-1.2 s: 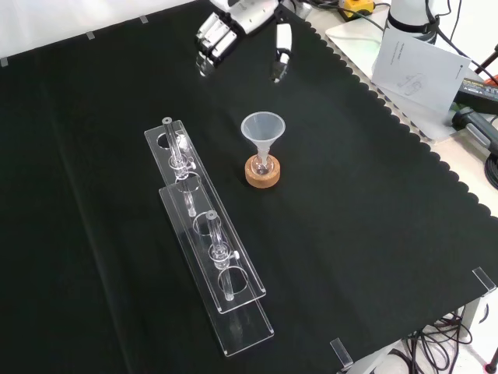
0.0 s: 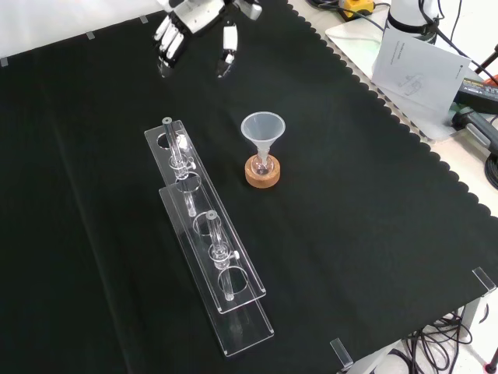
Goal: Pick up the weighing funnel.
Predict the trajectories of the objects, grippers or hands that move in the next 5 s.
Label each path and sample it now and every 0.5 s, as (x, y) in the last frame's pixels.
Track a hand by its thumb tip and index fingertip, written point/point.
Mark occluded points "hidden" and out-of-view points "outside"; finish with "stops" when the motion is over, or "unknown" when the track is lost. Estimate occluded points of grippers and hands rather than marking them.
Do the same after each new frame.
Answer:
white five-fingered robot hand: (219, 76)/(165, 76) (213, 99)/(164, 104) (210, 113)/(163, 119) (208, 122)/(162, 126) (207, 130)/(162, 134) (205, 135)/(163, 139) (203, 138)/(163, 141) (201, 140)/(163, 144) (200, 142)/(165, 146) (200, 143)/(167, 147) (200, 144)/(171, 147)

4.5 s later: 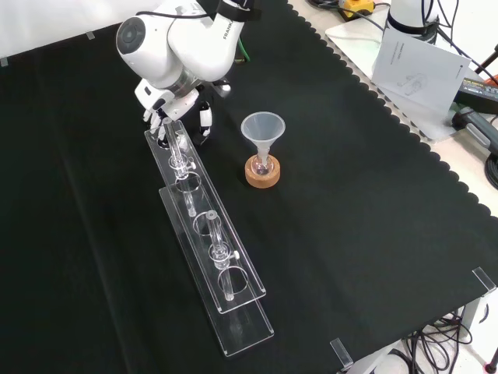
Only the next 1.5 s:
small glass weighing funnel: (182, 144) (186, 142) (186, 136) (180, 121)
white five-fingered robot hand: (200, 143)/(167, 147) (200, 144)/(171, 147) (199, 139)/(171, 141) (194, 125)/(166, 126)

